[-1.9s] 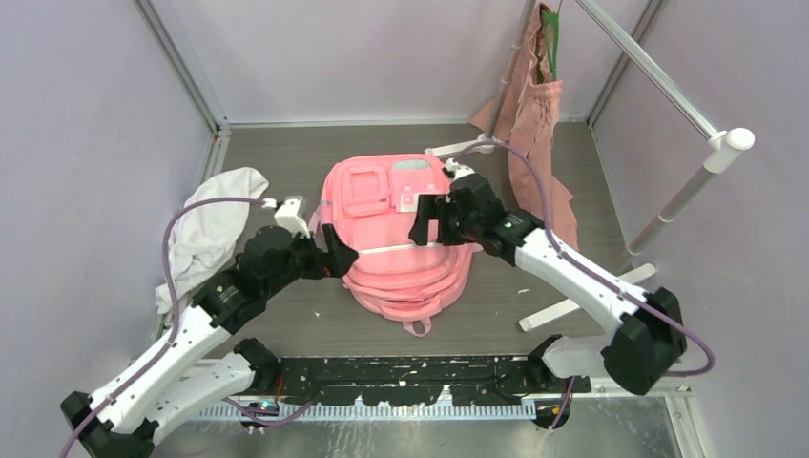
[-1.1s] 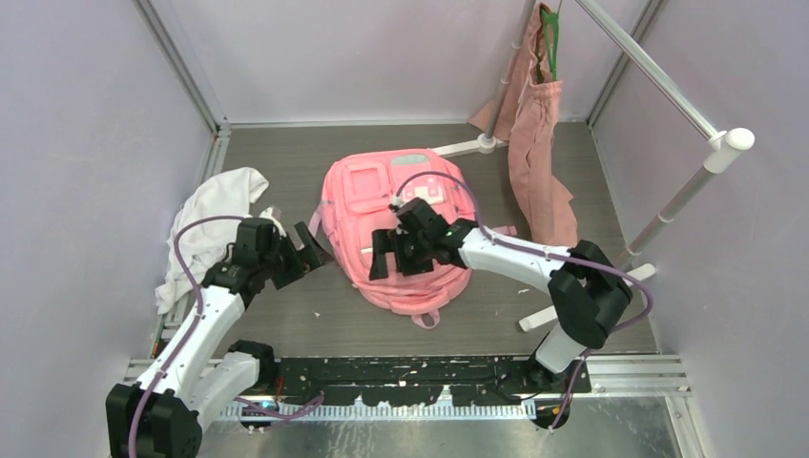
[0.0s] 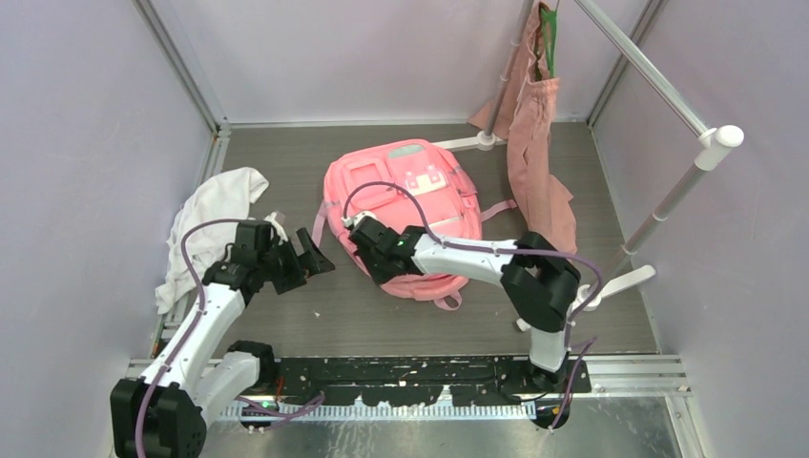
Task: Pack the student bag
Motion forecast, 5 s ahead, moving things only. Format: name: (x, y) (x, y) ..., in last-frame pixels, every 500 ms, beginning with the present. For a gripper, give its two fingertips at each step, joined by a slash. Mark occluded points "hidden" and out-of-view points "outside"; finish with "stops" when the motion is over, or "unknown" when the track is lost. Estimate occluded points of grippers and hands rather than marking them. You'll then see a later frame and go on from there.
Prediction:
robot's left gripper: (306, 281)/(332, 266) (316, 272)/(340, 259) (326, 268)/(347, 254) (332, 275)/(354, 260) (321, 273)/(345, 257) (320, 272)/(344, 258) (315, 262)/(337, 253) (305, 257)/(329, 247) (303, 262)/(327, 252) (312, 268)/(334, 255) (281, 241)/(307, 227)
robot's right gripper: (379, 274)/(380, 274) (376, 244)/(376, 244) (382, 258)/(392, 252) (379, 275)/(405, 262) (373, 278)/(391, 269) (386, 264)/(386, 264) (390, 250)/(391, 250) (362, 270)/(393, 254) (376, 256)/(376, 256) (379, 246)/(380, 245) (360, 268)/(382, 251)

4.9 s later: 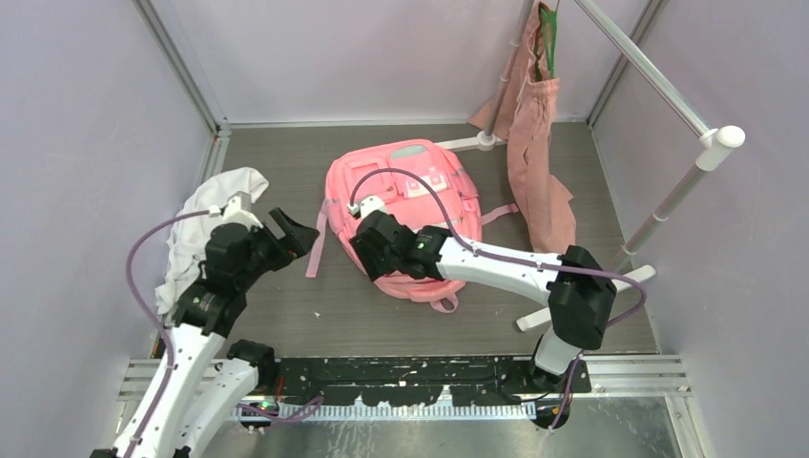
robot's left gripper: (290, 244)/(316, 230) (280, 260)/(307, 245) (287, 270)/(313, 255) (318, 269)/(340, 262) (327, 263)/(346, 259) (349, 249)/(364, 246) (358, 246)/(365, 245) (363, 245)/(364, 245) (390, 276)/(392, 277) (439, 303)/(441, 304) (417, 294)/(423, 297)
robot's right gripper: (369, 266)/(390, 252) (361, 259)/(380, 240) (382, 243)/(384, 241) (403, 228)/(406, 227) (403, 228)/(406, 226) (402, 226)/(405, 225) (402, 227)/(404, 226) (402, 226)/(405, 225) (397, 229)/(400, 228) (397, 233)/(403, 232) (431, 211)/(454, 210)

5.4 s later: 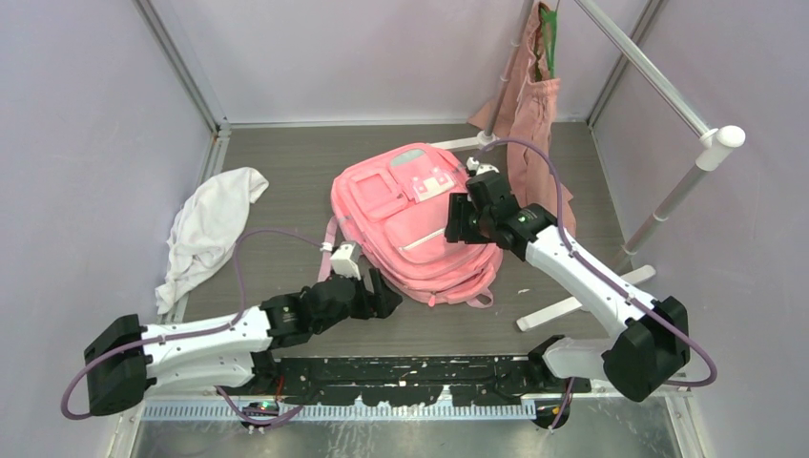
pink backpack: (415, 223) (415, 223) (415, 221) (415, 218) (415, 218) (414, 218) (405, 219) (382, 223) (375, 224) stops
robot's left gripper: (375, 295)/(401, 296) (395, 287)/(421, 287) (409, 275)/(410, 275) (412, 274)/(413, 274) (414, 269)/(415, 269) (413, 270)/(414, 270) (387, 260)/(388, 260) (343, 267)/(344, 266) (332, 261)/(333, 261) (332, 247)/(348, 243) (389, 279)/(406, 297)
robot's right gripper: (447, 233)/(469, 233) (447, 239)/(468, 239) (443, 255)/(461, 254) (426, 293)/(440, 292) (421, 292)/(436, 291) (429, 287)/(434, 287) (424, 280)/(425, 280) (414, 285)/(415, 285) (428, 272)/(429, 272) (444, 280)/(445, 280) (431, 288)/(432, 288)

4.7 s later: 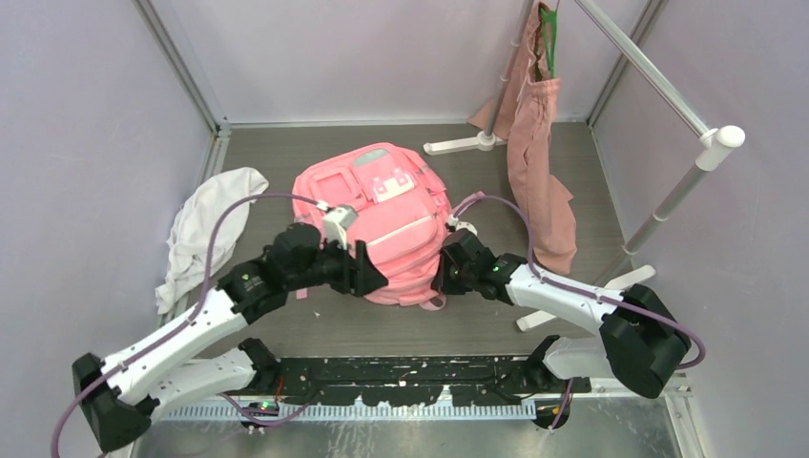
pink backpack: (374, 223) (374, 223) (374, 223) (374, 224) (374, 225) (374, 226) (374, 226) (374, 226) (374, 226) (373, 228) (368, 240)
robot's left gripper: (369, 270)/(385, 276) (401, 269)/(415, 292) (418, 270)/(423, 278) (408, 275)/(409, 276) (392, 279)/(394, 281) (399, 274)/(404, 282) (401, 275)/(408, 288) (413, 279)/(421, 293) (416, 274)/(419, 277) (410, 272)/(411, 274) (378, 284)/(379, 285)

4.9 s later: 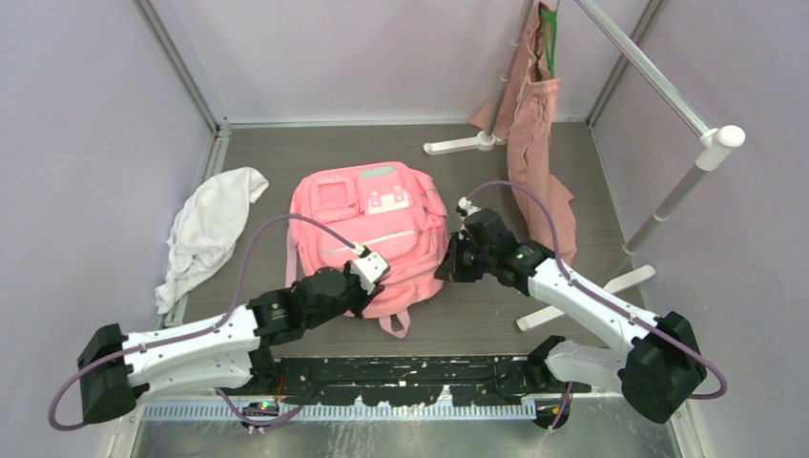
pink backpack: (368, 239) (369, 242) (367, 244) (378, 244) (379, 244) (378, 245) (375, 246) (373, 247) (370, 250) (373, 253) (374, 254)
robot's left gripper: (381, 282)/(382, 283) (370, 286)/(370, 287) (356, 283)/(363, 290) (410, 262)/(425, 277) (436, 264)/(451, 281) (441, 266)/(443, 268) (423, 272)/(424, 273) (406, 279)/(406, 280) (394, 282)/(395, 282) (339, 248)/(377, 260) (279, 238)/(321, 232)
robot's right gripper: (440, 274)/(441, 274) (444, 267)/(445, 267) (444, 258)/(445, 259) (453, 260)/(454, 260) (453, 261)/(454, 261) (453, 262)/(454, 262) (446, 265)/(447, 265) (446, 259)/(447, 259) (441, 259)/(444, 260) (450, 214)/(484, 219) (482, 183)/(521, 189)

